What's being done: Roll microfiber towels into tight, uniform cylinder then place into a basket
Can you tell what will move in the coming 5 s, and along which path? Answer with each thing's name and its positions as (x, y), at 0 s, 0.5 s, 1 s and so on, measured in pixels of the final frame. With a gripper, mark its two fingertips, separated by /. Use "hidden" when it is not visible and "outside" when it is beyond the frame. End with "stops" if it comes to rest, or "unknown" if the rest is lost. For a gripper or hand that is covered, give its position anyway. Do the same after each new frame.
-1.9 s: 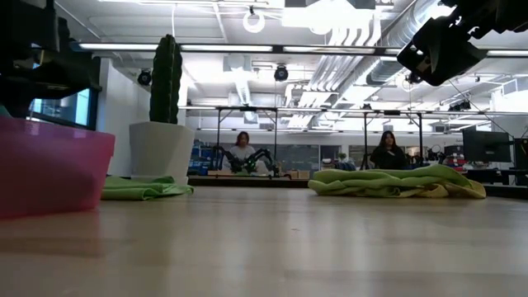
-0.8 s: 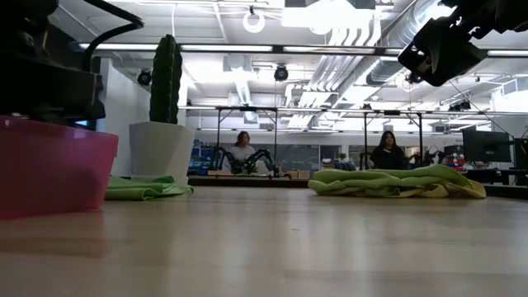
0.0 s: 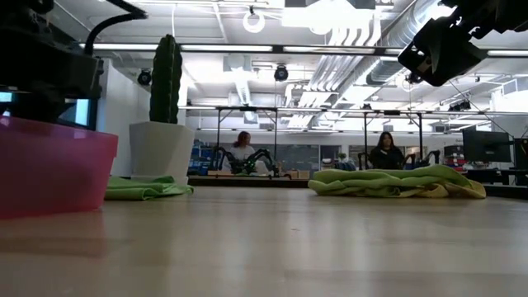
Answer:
left gripper: (16, 177)/(45, 171) (20, 181)/(50, 175) (25, 186)/(56, 179) (32, 188)/(61, 182) (20, 178)/(56, 172) (16, 141)/(68, 138) (110, 95)/(137, 102) (142, 118)/(149, 119) (114, 147)/(119, 143) (161, 137)/(165, 132) (171, 167)/(160, 161)

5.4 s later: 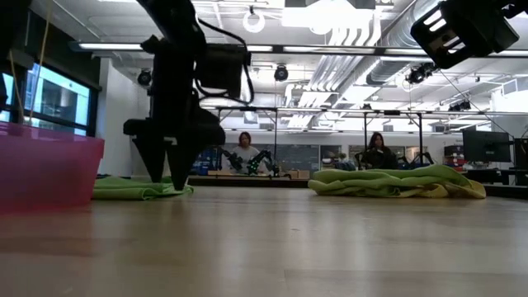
green microfiber towel: (139, 189) (155, 192) (183, 195) (190, 196) (190, 196) (190, 196) (190, 196) (190, 196) (189, 197) (186, 201) (183, 205)
left gripper: (179, 191)/(157, 184) (209, 197)/(186, 189) (283, 158)/(259, 176) (247, 169)/(241, 175) (181, 195)/(198, 179) (179, 196)/(194, 182) (190, 207)/(204, 193) (197, 211)/(204, 198) (186, 204)/(193, 193) (165, 197)/(179, 187) (146, 198)/(171, 189)

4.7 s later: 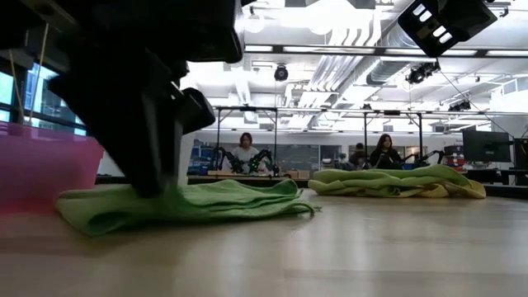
green microfiber towel: (183, 205) (183, 206) (183, 206) (183, 206) (183, 206) (181, 207) (167, 206) (155, 210) (154, 210) (150, 191) (150, 170)
left gripper: (151, 198)/(172, 186) (142, 197)/(171, 191) (146, 202)/(174, 196) (152, 202)/(180, 196) (151, 211)/(179, 201) (164, 218)/(179, 206) (155, 205)/(168, 195) (134, 202)/(158, 192) (142, 199)/(160, 190) (162, 117)/(179, 108) (176, 39)/(194, 32)
right gripper: outside outside outside outside outside outside outside outside outside (429, 66)/(363, 70) (362, 115)/(312, 102)

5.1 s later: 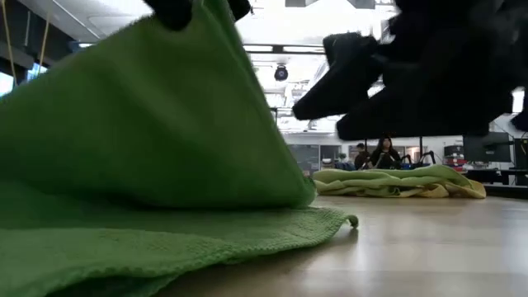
green microfiber towel: (150, 167) (153, 155) (147, 155) (152, 152) (211, 168) (270, 141) (280, 112) (275, 99) (274, 93) (278, 98) (274, 116)
left gripper: (177, 31)/(196, 24) (192, 1)/(206, 0) (186, 7)/(201, 2) (164, 5)/(180, 0) (203, 29)/(216, 24) (246, 0)/(256, 0) outside outside (256, 5)/(260, 5) (252, 19)/(256, 17) (249, 30)/(254, 26)
right gripper: (339, 131)/(295, 113) (322, 204)/(299, 162) (271, 191)/(273, 167) (280, 181)/(285, 165) (314, 105)/(316, 96) (341, 29)/(343, 25) (349, 6)/(347, 5) (333, 23)/(333, 18) (321, 33)/(322, 26) (312, 34)/(314, 28) (335, 64)/(336, 57)

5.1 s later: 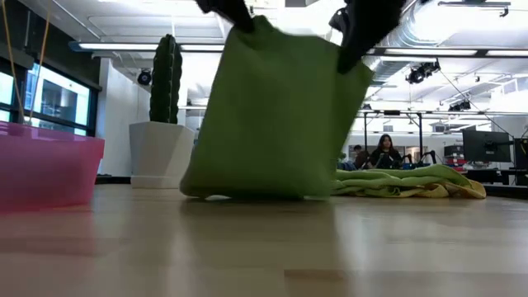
green microfiber towel: (272, 120) (276, 139) (286, 166) (288, 187) (281, 211) (276, 229) (280, 233) (290, 236) (297, 236) stops
left gripper: (248, 32)/(253, 28) (230, 64)/(236, 58) (195, 140)/(208, 131) (148, 170)/(179, 158) (122, 149)/(164, 147) (152, 146)/(177, 148) (175, 200)/(186, 186) (151, 175)/(170, 171) (107, 96)/(137, 110) (82, 45)/(116, 66) outside
right gripper: (342, 72)/(342, 64) (351, 125)/(351, 115) (379, 165)/(374, 151) (433, 179)/(398, 169) (432, 173)/(381, 166) (379, 186)/(346, 177) (410, 228)/(374, 216) (411, 195)/(373, 183) (391, 140)/(358, 133) (393, 124)/(362, 118) (400, 94)/(376, 86)

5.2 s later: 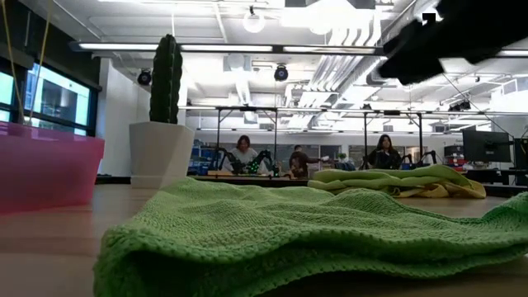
green microfiber towel: (297, 236) (297, 236) (297, 236) (299, 233) (305, 227) (320, 212) (314, 211) (307, 209) stops
left gripper: outside (218, 160)/(231, 157) (199, 204)/(216, 196) (195, 214)/(209, 204) (197, 220)/(209, 209) (213, 208)/(226, 201) (175, 191)/(198, 186) (136, 175)/(170, 171) (158, 199)/(185, 186) (166, 224)/(197, 202) (170, 238)/(203, 210)
right gripper: (403, 82)/(381, 73) (355, 128)/(337, 120) (288, 171)/(283, 167) (291, 187)/(285, 183) (293, 200)/(287, 195) (304, 195)/(296, 190) (353, 173)/(333, 168) (403, 152)/(370, 145) (445, 194)/(393, 177) (478, 208)/(417, 186) (473, 214)/(416, 192)

